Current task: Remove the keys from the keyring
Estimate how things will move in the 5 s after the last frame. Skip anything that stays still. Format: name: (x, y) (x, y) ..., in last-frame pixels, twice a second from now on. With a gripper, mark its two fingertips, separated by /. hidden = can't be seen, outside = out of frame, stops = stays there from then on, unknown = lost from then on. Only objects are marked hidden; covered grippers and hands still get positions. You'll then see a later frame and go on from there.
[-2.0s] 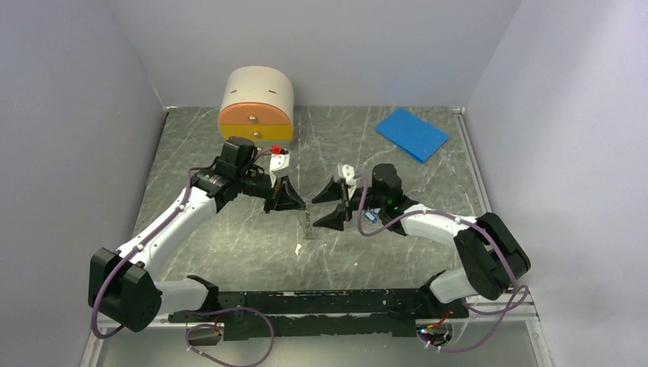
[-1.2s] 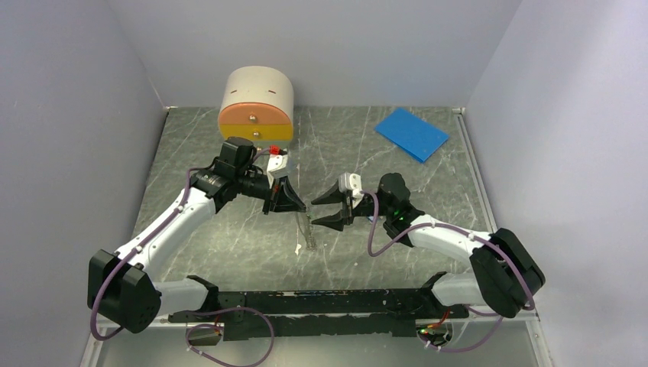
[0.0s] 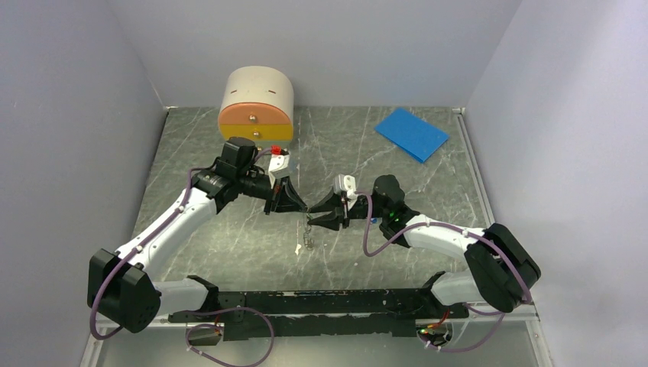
large metal keyring: (308, 229) (308, 227) (301, 224) (299, 222) (304, 217) (304, 211) (303, 223) (304, 228) (306, 231) (309, 233) (312, 234)
robot's left gripper: (307, 210)/(307, 210) (307, 209)/(307, 209) (302, 204)/(302, 204) (300, 201)/(300, 201) (297, 197)/(297, 197) (299, 194)/(299, 194) (301, 197)/(301, 197) (306, 208)/(306, 208) (309, 213)/(309, 213) stops
robot's right gripper: (307, 221)/(307, 211) (307, 213)/(307, 212) (309, 213)/(309, 212) (308, 212)/(308, 211) (307, 208)/(307, 208) (309, 203)/(309, 202) (307, 213)/(307, 211) (314, 220)/(314, 210) (316, 219)/(314, 209) (312, 223)/(309, 212) (311, 223)/(308, 215)

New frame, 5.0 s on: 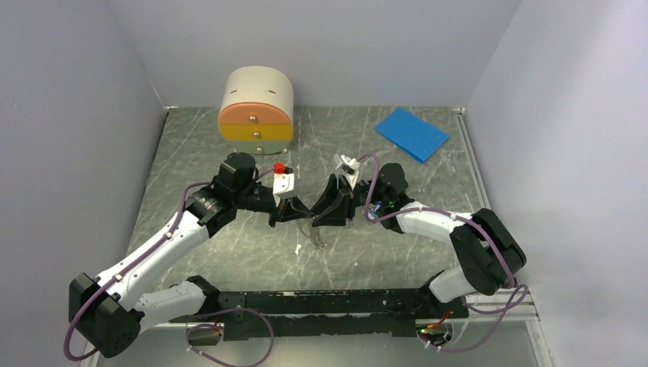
large metal keyring: (312, 234) (305, 234) (309, 236) (310, 233) (311, 231) (309, 226) (310, 230) (314, 228) (317, 220) stops
key with green tag: (315, 220) (316, 223) (322, 228) (324, 222) (325, 216) (330, 213) (331, 219) (330, 218) (327, 214) (323, 210) (320, 206)
robot's left gripper: (312, 215)/(312, 215) (313, 214)/(313, 214) (316, 213)/(316, 213) (314, 212)/(314, 212) (309, 212)/(310, 214) (304, 205)/(309, 214) (307, 208)/(313, 219) (306, 206)/(313, 219) (306, 205)/(318, 218) (314, 202)/(327, 214) (319, 205)/(324, 208)
robot's right gripper: (311, 223)/(308, 214) (313, 226)/(311, 222) (315, 223)/(315, 222) (318, 221)/(318, 220) (318, 216)/(318, 215) (320, 210)/(321, 210) (324, 220)/(325, 219) (322, 211)/(322, 211) (320, 204)/(321, 204) (319, 203)/(320, 203) (319, 198)/(320, 198)

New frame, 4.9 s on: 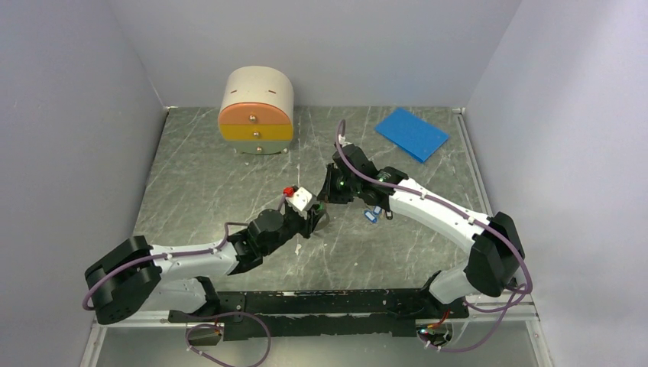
large metal keyring: (319, 218) (318, 215) (318, 211) (318, 218) (320, 225) (319, 226) (317, 227) (316, 229) (316, 231) stops
robot's left gripper: (319, 206)/(324, 209) (316, 202)/(322, 206) (316, 202)/(316, 202) (310, 207)/(310, 207) (311, 213)/(311, 213) (313, 217)/(313, 217) (314, 217)/(314, 217) (313, 217)/(313, 217) (307, 215)/(307, 215) (296, 206)/(308, 219) (307, 209)/(314, 221)
robot's right gripper: (319, 198)/(320, 198) (316, 196)/(316, 196) (313, 195)/(321, 197) (332, 194)/(344, 189) (325, 213)/(331, 202) (319, 216)/(321, 210) (317, 214)/(319, 208) (317, 211)/(318, 207) (319, 212)/(319, 212) (320, 216)/(320, 215) (320, 219)/(320, 219)

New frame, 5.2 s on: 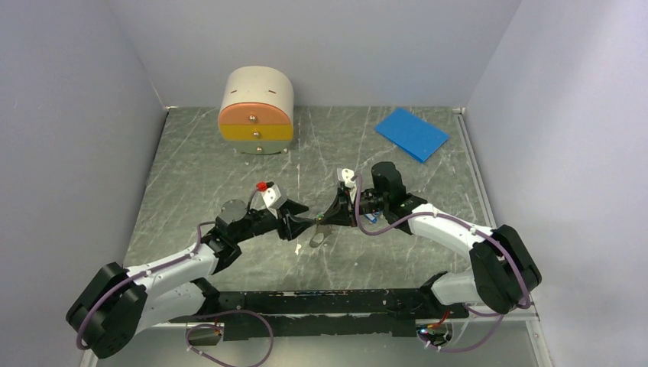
large metal keyring: (321, 234) (319, 237) (321, 238) (323, 238) (311, 236) (309, 232) (309, 232) (308, 232) (308, 233) (308, 235) (318, 232)
key with green tag: (319, 220) (313, 225) (316, 227) (316, 229) (307, 224) (309, 221) (309, 221) (308, 221) (306, 221) (306, 220) (312, 217)
robot's left gripper: (308, 208)/(315, 220) (316, 207)/(319, 217) (320, 213)/(321, 220) (321, 220)/(321, 220) (316, 214)/(316, 214) (312, 211)/(312, 211) stops

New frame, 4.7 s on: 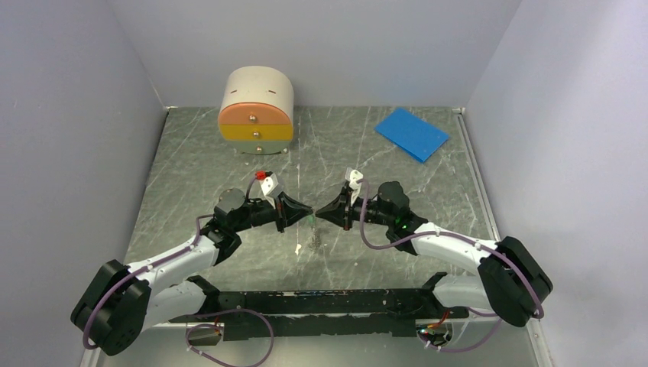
robot's right gripper: (316, 212)/(316, 212) (320, 211)/(320, 211) (319, 210)/(319, 210) (317, 208)/(317, 208) (316, 209)/(317, 208) (314, 209)/(316, 207) (326, 219)/(329, 209) (321, 220)/(323, 210) (317, 218)/(318, 211) stops

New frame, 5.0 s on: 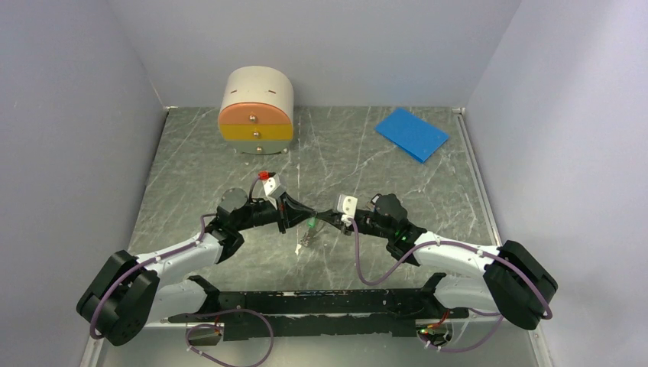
large metal keyring: (312, 231) (312, 232) (311, 236) (312, 238) (319, 231) (326, 220) (327, 221) (328, 224) (328, 227) (329, 225) (332, 223)
key with green tag: (311, 222) (312, 223) (309, 223) (310, 225) (314, 221) (325, 206) (328, 206) (327, 211) stops
robot's right gripper: (316, 215)/(316, 214) (316, 215)/(316, 214) (317, 214)/(317, 214) (317, 213)/(317, 213) (319, 210)/(319, 210) (331, 196)/(331, 196) (334, 198)/(334, 198) (331, 204)/(331, 204) stops

